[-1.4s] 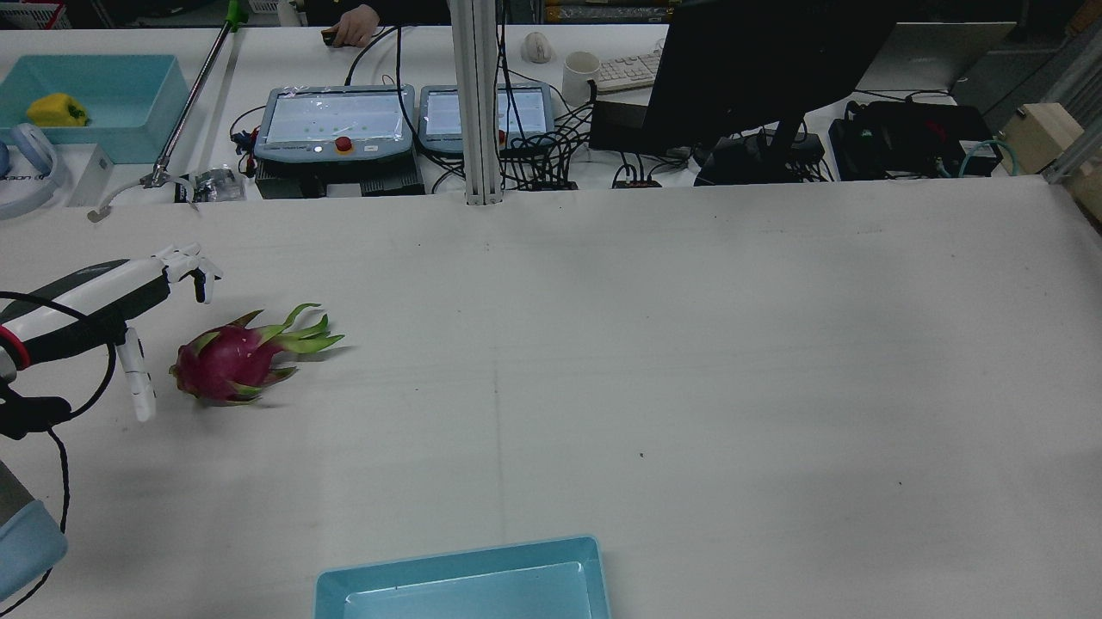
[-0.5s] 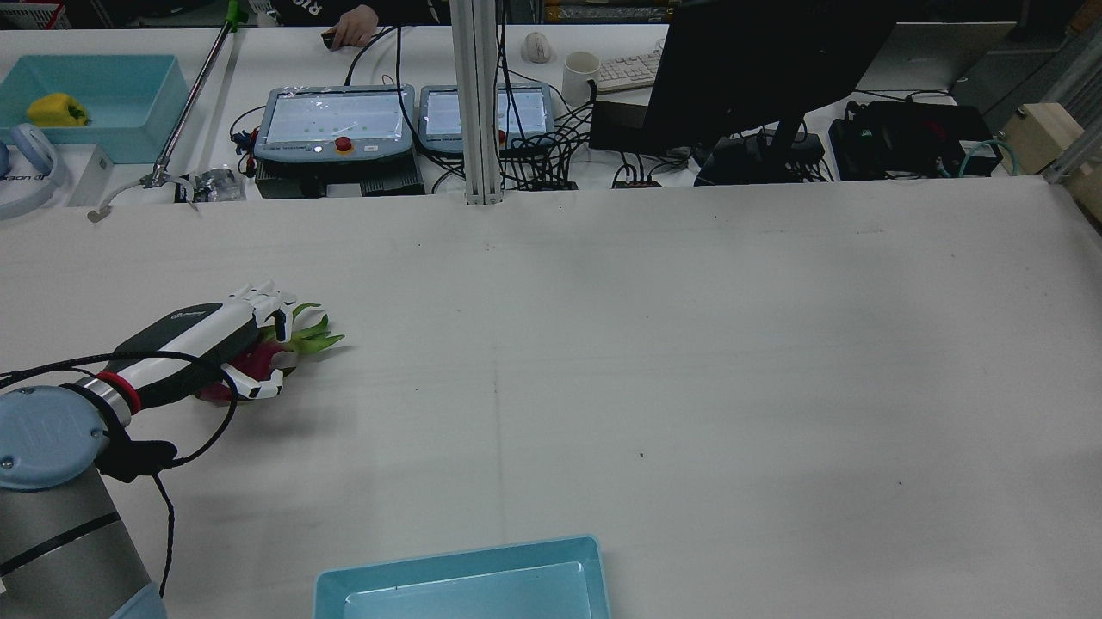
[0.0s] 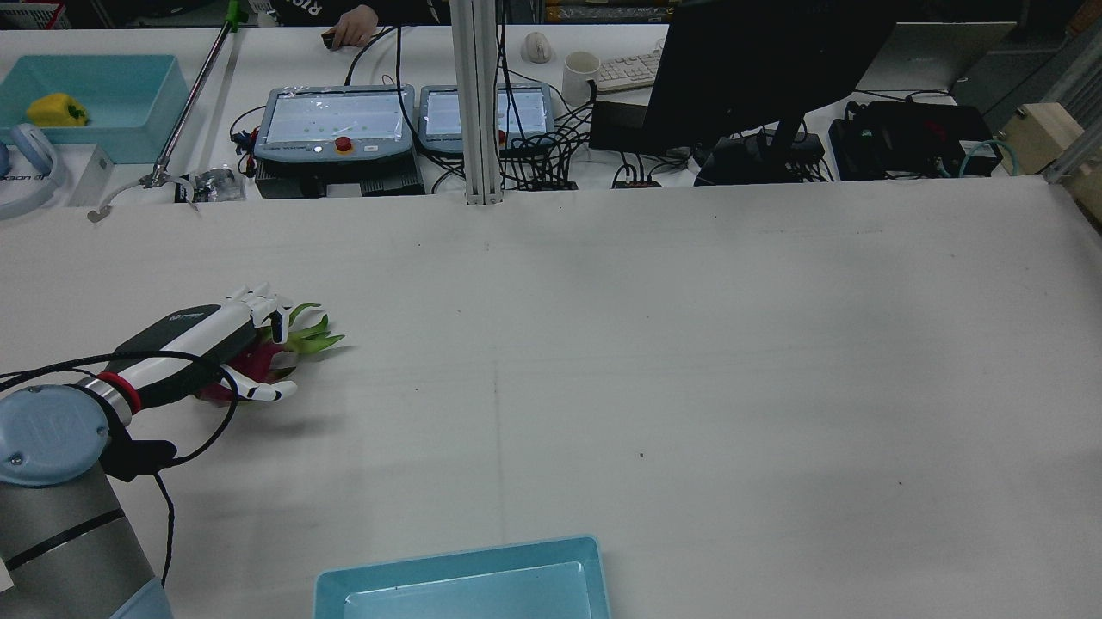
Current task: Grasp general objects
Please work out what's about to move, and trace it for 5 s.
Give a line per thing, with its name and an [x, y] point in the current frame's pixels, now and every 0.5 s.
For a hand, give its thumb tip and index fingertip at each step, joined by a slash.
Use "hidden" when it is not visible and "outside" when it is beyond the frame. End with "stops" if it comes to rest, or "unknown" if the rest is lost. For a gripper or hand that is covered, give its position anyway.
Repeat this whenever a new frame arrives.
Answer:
pink dragon fruit with green leaves: [245, 358] [245, 358] [245, 358] [245, 358] [245, 358] [245, 358] [245, 358] [244, 360] [231, 374] stops
white and black five-fingered robot hand: [294, 387]/[282, 339] [273, 369]/[272, 302] [251, 350]/[261, 266] [229, 358]/[259, 257] [208, 386]/[263, 270] [190, 412]/[267, 284] [197, 423]/[271, 299] [200, 428]/[273, 318] [204, 428]/[263, 346] [208, 425]/[265, 352] [213, 422]/[279, 340]

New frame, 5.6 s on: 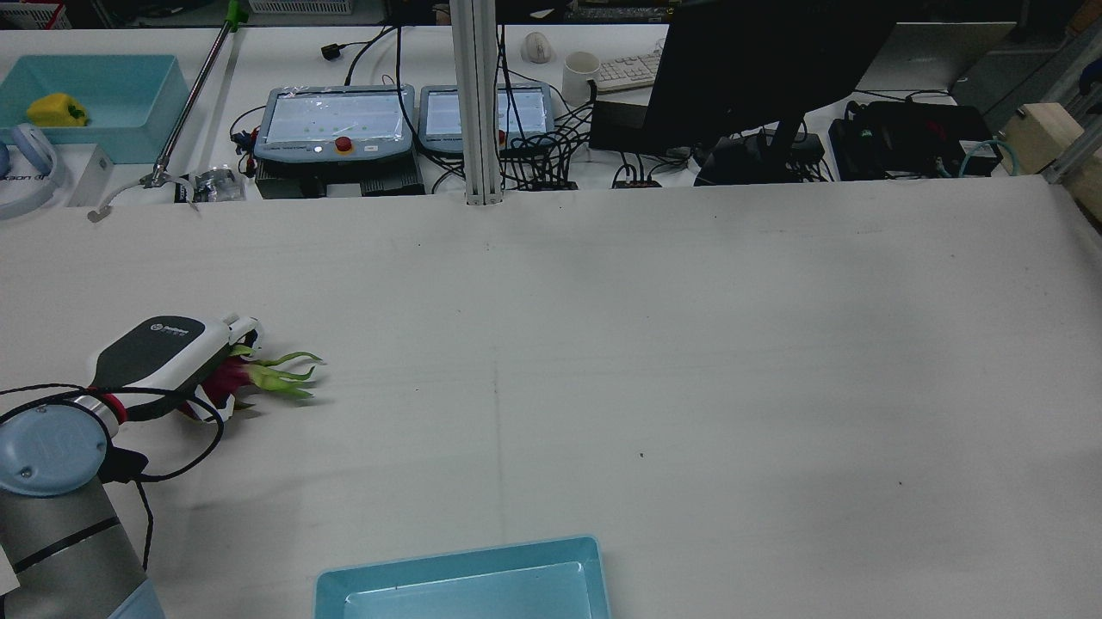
pink dragon fruit with green leaves: [219, 377] [214, 388] [239, 374] [283, 376] [332, 436] [362, 573] [415, 608] [489, 617] stops
white and black five-fingered robot hand: [231, 404]/[255, 344] [234, 406]/[248, 351] [256, 395]/[275, 334] [296, 401]/[328, 335] [333, 468]/[381, 408] [331, 617]/[417, 554] [370, 617]/[461, 587] [382, 613]/[530, 576] [376, 522]/[466, 489] [359, 427]/[397, 396] [303, 319]/[310, 284]

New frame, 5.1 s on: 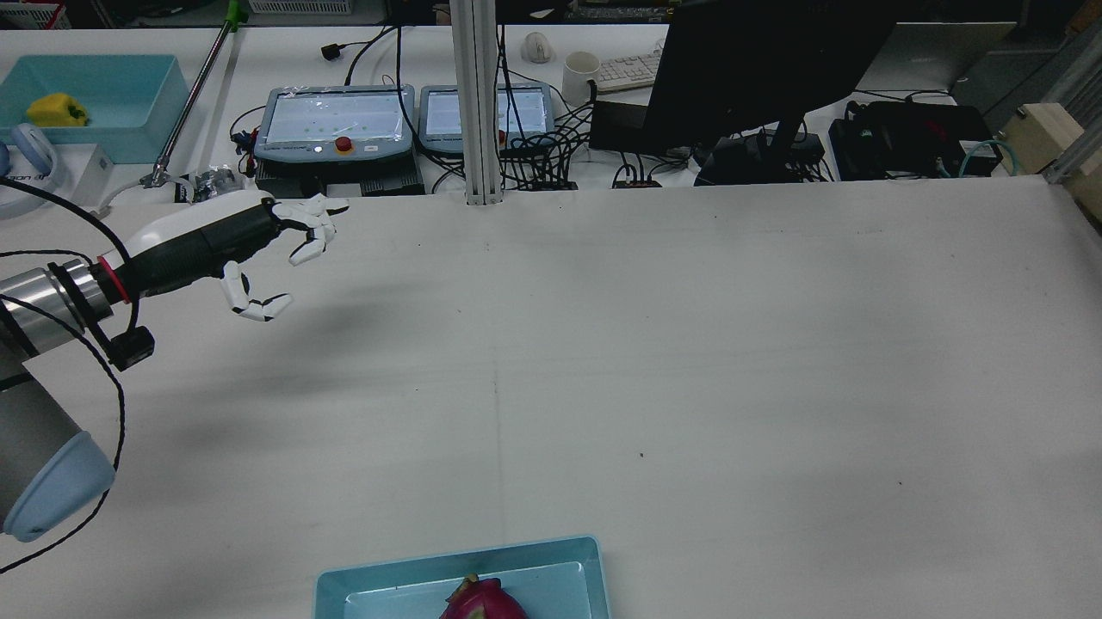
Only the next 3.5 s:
white and black five-fingered robot hand: [291, 297]/[293, 261] [128, 288]/[130, 240] [5, 302]/[23, 236] outside outside outside outside outside

